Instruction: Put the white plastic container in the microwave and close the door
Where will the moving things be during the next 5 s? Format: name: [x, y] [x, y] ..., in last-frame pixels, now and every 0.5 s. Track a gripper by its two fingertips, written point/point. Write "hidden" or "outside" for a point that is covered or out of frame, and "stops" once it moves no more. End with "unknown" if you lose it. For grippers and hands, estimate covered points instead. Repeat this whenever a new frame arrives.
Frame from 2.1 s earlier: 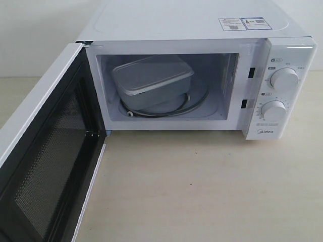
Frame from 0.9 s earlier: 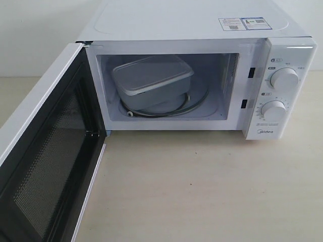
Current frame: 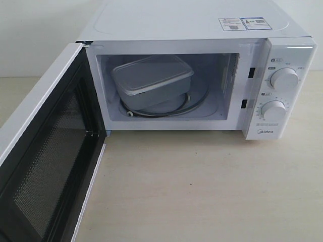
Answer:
white microwave door: [44, 156] [47, 158] [90, 142] [173, 107] [174, 101] stops
robot's left gripper: outside [14, 108]/[16, 107] [66, 103]/[67, 103] [120, 92]/[121, 92] [108, 70]/[110, 71] [114, 77]/[115, 77] [85, 67]/[87, 67] [71, 68]/[73, 69] [72, 70]/[74, 71] [75, 74]/[77, 75] [75, 74]/[77, 75]
robot's right gripper: outside outside outside outside outside outside outside outside [308, 27]/[308, 26] [192, 79]/[193, 79] [209, 73]/[209, 73]

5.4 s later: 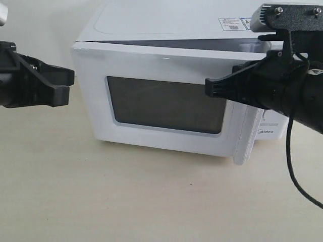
white microwave door: [174, 100] [173, 98] [173, 97] [172, 95] [172, 93] stops
robot's right gripper: [236, 71]/[236, 71] [241, 53]/[241, 53] [230, 66]/[230, 66] [239, 63]/[239, 63] [234, 58]/[234, 58] [241, 49]/[241, 49] [280, 12]/[280, 12] [274, 21]/[274, 21] outside outside outside

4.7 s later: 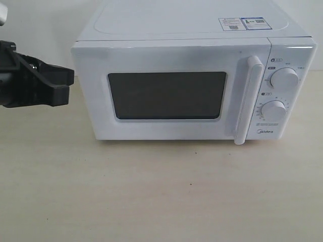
robot's left gripper: [75, 74]/[76, 74] [75, 74]/[76, 74] [75, 74]/[76, 74] [74, 73]/[76, 74] [74, 73]/[76, 73] [58, 57]/[60, 58] outside outside outside outside outside

